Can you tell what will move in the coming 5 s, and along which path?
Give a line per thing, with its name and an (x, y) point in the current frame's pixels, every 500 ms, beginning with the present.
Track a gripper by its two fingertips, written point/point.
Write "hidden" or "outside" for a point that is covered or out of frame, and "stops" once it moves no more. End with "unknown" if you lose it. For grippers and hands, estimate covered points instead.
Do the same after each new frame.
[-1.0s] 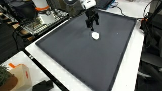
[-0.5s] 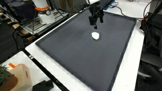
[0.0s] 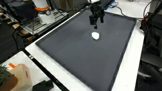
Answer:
gripper: (96, 29)/(102, 23) (97, 27)/(104, 21) (97, 26)/(104, 20) (95, 26)/(103, 21) (97, 26)/(105, 21) (98, 27)/(105, 22) (98, 31)/(106, 26) (96, 31)/(105, 26) (93, 32)/(103, 27) (93, 36)/(105, 32) (94, 38)/(106, 35)

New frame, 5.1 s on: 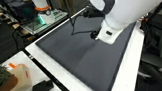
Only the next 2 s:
gripper: (94, 38)/(106, 35) (92, 41)/(104, 39) (89, 40)/(101, 39) (89, 39)/(100, 38) (86, 41)/(98, 42)

